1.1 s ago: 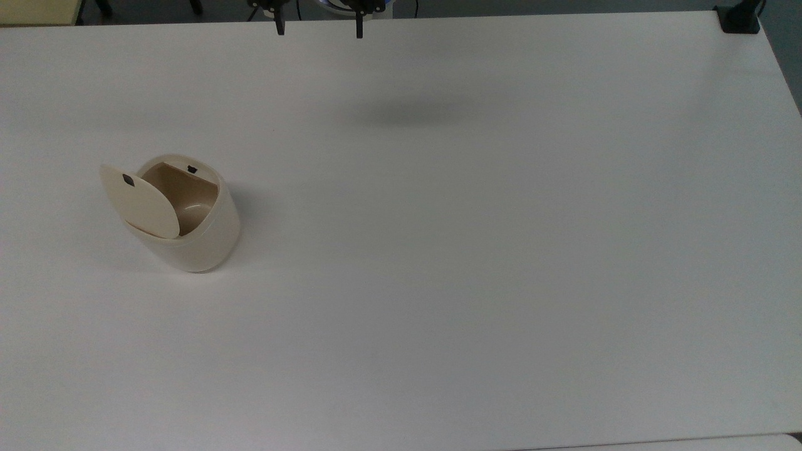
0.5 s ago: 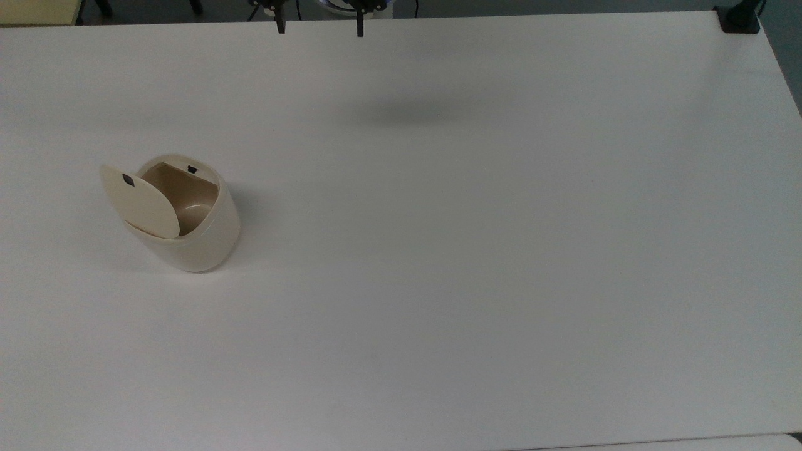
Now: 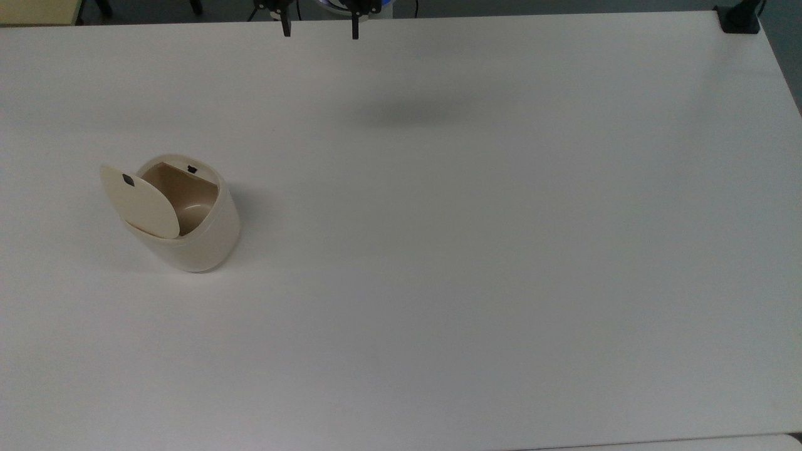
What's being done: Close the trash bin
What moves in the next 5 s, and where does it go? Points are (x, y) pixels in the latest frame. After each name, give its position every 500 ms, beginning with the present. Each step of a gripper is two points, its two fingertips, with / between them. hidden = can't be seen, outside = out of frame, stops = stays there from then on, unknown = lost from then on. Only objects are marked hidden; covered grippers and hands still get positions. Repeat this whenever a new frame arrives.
beige trash bin lid: (142, 203) (142, 203) (142, 203) (142, 203) (142, 203) (150, 199) (162, 196) (171, 198) stops
gripper: (291, 36)/(354, 38) (322, 43)/(324, 43) (271, 59)/(272, 59) (152, 108)/(153, 108) (87, 179)/(87, 179) (107, 184)/(107, 184) (149, 172)/(150, 172) (167, 181)/(168, 182) (175, 182)/(175, 182) (265, 117)/(266, 117) (298, 47)/(312, 48)

